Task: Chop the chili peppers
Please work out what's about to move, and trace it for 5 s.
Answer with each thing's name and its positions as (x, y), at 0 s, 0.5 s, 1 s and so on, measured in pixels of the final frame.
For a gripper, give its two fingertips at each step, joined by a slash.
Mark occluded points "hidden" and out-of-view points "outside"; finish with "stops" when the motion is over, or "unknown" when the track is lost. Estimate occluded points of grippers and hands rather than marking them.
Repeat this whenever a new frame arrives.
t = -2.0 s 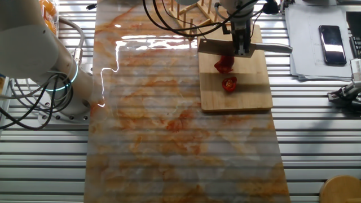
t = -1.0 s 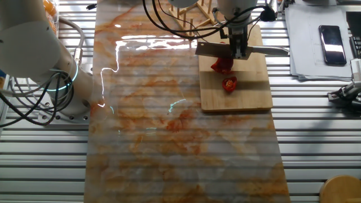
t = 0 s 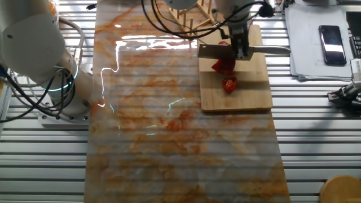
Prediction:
steel cleaver: (238, 51) (240, 53) (242, 56) (244, 58) (246, 60) (248, 62) (250, 64) (252, 66) (254, 69) (256, 71) (258, 73)
wooden cutting board: (234, 67) (235, 70) (236, 73) (237, 76) (238, 79) (240, 82) (241, 85) (242, 88) (243, 91) (245, 94) (246, 97)
red chili pepper: (226, 53) (229, 57) (232, 60) (234, 64) (237, 68) (240, 71) (242, 75) (245, 79) (248, 82) (250, 86) (253, 90)
red chili middle slice: (223, 67) (226, 71) (229, 75) (231, 79) (234, 83) (237, 87) (239, 91) (242, 95) (245, 99) (247, 103) (250, 108)
red chili end slice with seeds: (229, 85) (230, 89) (232, 93) (233, 97) (234, 101) (236, 105) (237, 109) (238, 113) (240, 117) (241, 121) (242, 125)
gripper: (242, 58)/(242, 58) (248, 58)/(248, 58) (256, 60)/(256, 60) (259, 61)/(259, 62) (264, 66)/(264, 67) (271, 75)/(272, 76) (278, 88)/(278, 89) (282, 102)/(282, 102) (286, 112)/(286, 112) (289, 117)/(289, 118) (289, 120)/(290, 120)

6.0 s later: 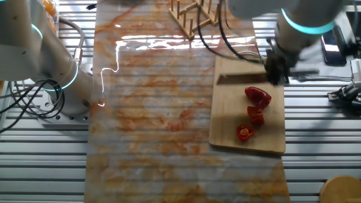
steel cleaver: (262, 77) (244, 47) (226, 20) (221, 13) (226, 17) (237, 29) (248, 41) (251, 48) (252, 55) (253, 59) (252, 58)
gripper: (269, 81)/(269, 81) (252, 52)/(252, 52) (234, 23)/(234, 24) (228, 14)/(228, 15) (231, 21)/(231, 21) (238, 32)/(238, 32) (254, 43)/(254, 43) (257, 55)/(257, 55) (259, 60)/(259, 60) stops

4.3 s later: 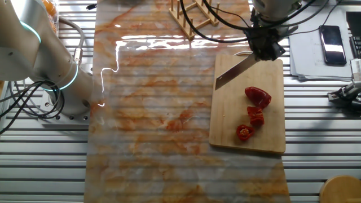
steel cleaver: (253, 59) (253, 58) (252, 57) (255, 60) (262, 69) (269, 78) (270, 84) (268, 87) (261, 91) (261, 92) (265, 89)
gripper: (258, 59)/(259, 60) (259, 59)/(259, 59) (260, 59)/(260, 59) (258, 62)/(259, 63) (275, 78)/(276, 79) (278, 83)/(279, 83) (273, 83)/(273, 84) (272, 86)/(272, 86) (267, 89)/(267, 89) (268, 89)/(268, 90) (270, 87)/(271, 87)

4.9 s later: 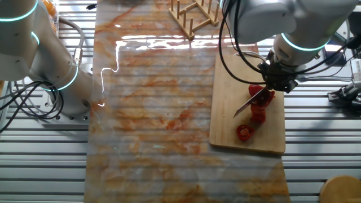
steel cleaver: (264, 90) (268, 86) (262, 91) (259, 92) (258, 92) (259, 90) (260, 90) (257, 92) (254, 95) (257, 94) (261, 92)
red chili pepper: (262, 95) (262, 94) (258, 98) (256, 99) (255, 99) (255, 99) (255, 99) (252, 101) stops
red chili middle slice: (258, 114) (259, 113) (256, 117) (255, 118) (254, 118) (253, 118) (252, 119) (249, 121) stops

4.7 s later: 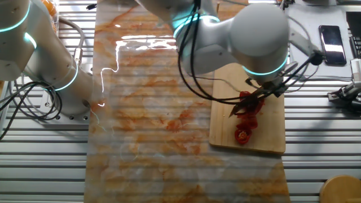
steel cleaver: (258, 93) (262, 91) (261, 89) (262, 88) (263, 87) (266, 88) (268, 89) (269, 90) (267, 90) stops
gripper: (268, 88)/(269, 88) (272, 85)/(273, 85) (272, 84)/(273, 84) (271, 81)/(274, 84) (270, 81)/(274, 86) (268, 85)/(272, 89) (269, 90)/(269, 90) (266, 89)/(270, 94) (265, 91)/(269, 96) (261, 94)/(263, 96) (263, 95)/(263, 95)

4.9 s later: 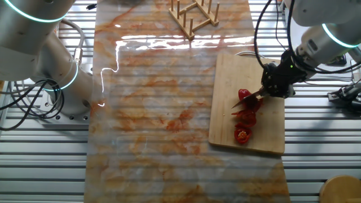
steel cleaver: (264, 90) (264, 89) (263, 89) (258, 90) (251, 93) (250, 96) (252, 95) (256, 87) (257, 84) (253, 86) (256, 85)
gripper: (263, 95)/(263, 95) (263, 95)/(263, 95) (263, 93)/(263, 93) (260, 93)/(260, 93) (250, 96)/(251, 97) (252, 100)/(252, 100) (254, 97)/(254, 97) (258, 89)/(258, 89) (260, 86)/(260, 86) (255, 88)/(255, 88) (256, 87)/(257, 88)

